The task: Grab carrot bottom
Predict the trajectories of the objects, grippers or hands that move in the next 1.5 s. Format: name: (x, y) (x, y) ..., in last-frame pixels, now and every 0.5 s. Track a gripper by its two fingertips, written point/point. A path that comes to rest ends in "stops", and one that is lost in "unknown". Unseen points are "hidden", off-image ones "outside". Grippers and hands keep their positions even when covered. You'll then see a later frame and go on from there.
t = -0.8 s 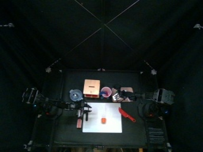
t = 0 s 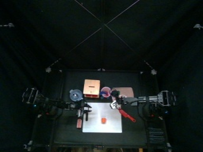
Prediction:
robot's right gripper: (108, 110)/(112, 107) (102, 121)/(107, 118) stops

